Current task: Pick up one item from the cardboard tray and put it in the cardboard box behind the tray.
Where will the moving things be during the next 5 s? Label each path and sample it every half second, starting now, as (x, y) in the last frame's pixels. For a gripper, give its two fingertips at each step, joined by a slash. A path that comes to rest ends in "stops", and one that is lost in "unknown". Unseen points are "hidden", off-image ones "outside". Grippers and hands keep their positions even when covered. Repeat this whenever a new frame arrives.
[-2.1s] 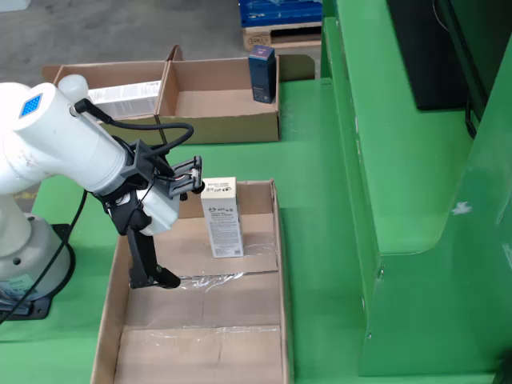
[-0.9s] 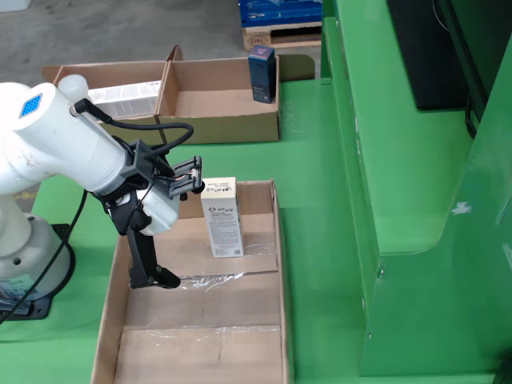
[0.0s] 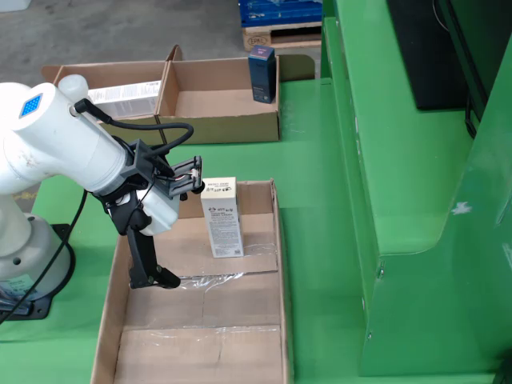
robot's right gripper: (179, 214)/(170, 289) (179, 214)/(170, 289) (179, 214)/(170, 289) (179, 214)/(170, 289) (179, 214)/(170, 289) (177, 204)/(164, 277) (175, 196)/(162, 266) (173, 186)/(164, 254) (174, 181)/(168, 247) (178, 179)/(173, 244) (180, 176)/(176, 240)

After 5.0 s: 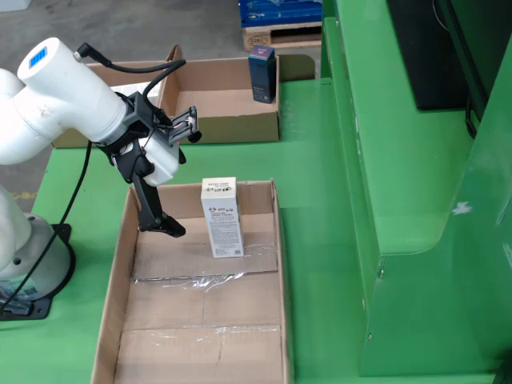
robot's right gripper: (180, 176)/(176, 240) (180, 168)/(176, 230) (180, 164)/(177, 224) (188, 161)/(186, 221) (200, 163)/(198, 224) (210, 165)/(209, 227) (214, 172)/(212, 234) (214, 181)/(212, 242) (212, 189)/(210, 250) (212, 193)/(210, 253) (213, 199)/(212, 253)

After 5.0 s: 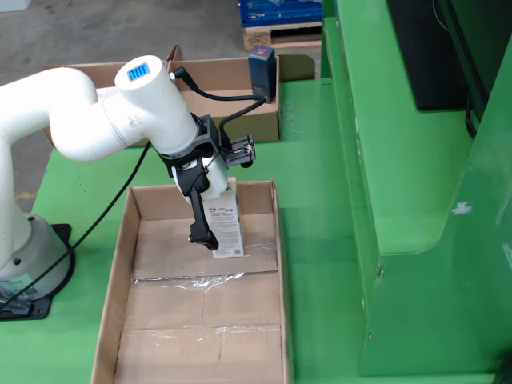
white product carton: (222, 217) (222, 218) (223, 222) (223, 222) (222, 222) (221, 221) (220, 218) (217, 208) (214, 199) (210, 192) (205, 197)
robot's right gripper: (213, 199)/(212, 253) (216, 212)/(215, 248) (217, 218)/(216, 242) (217, 218)/(216, 242) (217, 218)/(216, 242) (217, 218)/(216, 242) (215, 212)/(213, 237) (210, 200)/(208, 226) (208, 188)/(206, 214) (203, 180)/(200, 207) (198, 186)/(195, 212)

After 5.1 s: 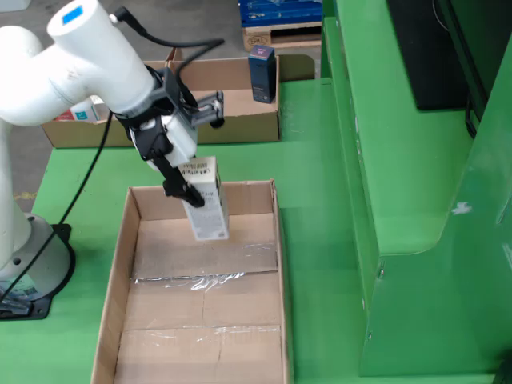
white product carton: (204, 198) (211, 174) (218, 149) (225, 125) (226, 89) (226, 53) (197, 11) hidden hidden hidden hidden
robot's right gripper: (197, 190)/(194, 215) (215, 159)/(213, 187) (223, 120)/(224, 147) (217, 113)/(220, 137) (213, 84)/(220, 103) (213, 44)/(224, 59) (191, 10)/(207, 12) outside stops

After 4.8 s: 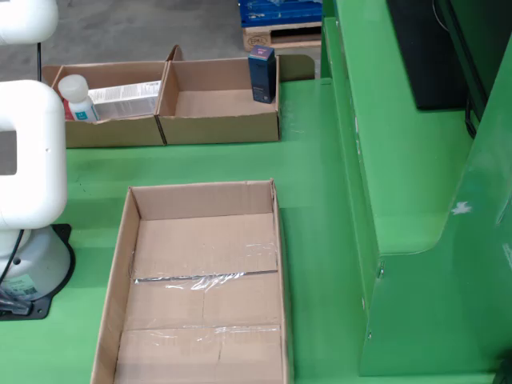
white product carton: hidden hidden hidden hidden hidden (162, 12) (162, 29) (166, 28) (178, 23) (192, 16) (199, 11)
robot's right gripper: outside outside outside outside outside (154, 4)/(167, 16) (155, 14)/(167, 25) (155, 14)/(167, 25) (175, 12)/(188, 21) (195, 9)/(208, 16) (203, 3)/(217, 9)

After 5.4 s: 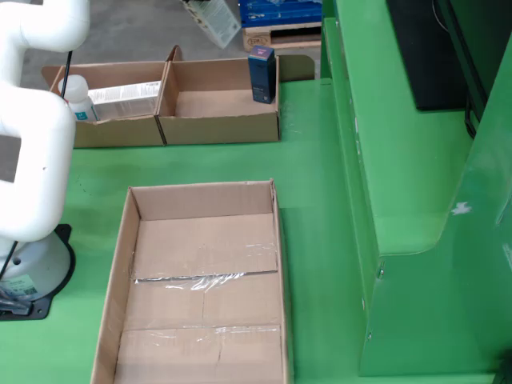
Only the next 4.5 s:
white product carton: (205, 8) (189, 28) (185, 43) (203, 47) (219, 49) (230, 54) (241, 57) stops
robot's right gripper: outside/(213, 3) (185, 15)/(200, 27) (182, 33)/(197, 47) (200, 38)/(214, 51) (216, 38)/(230, 51) (223, 40)/(237, 52) (234, 44)/(247, 56) stops

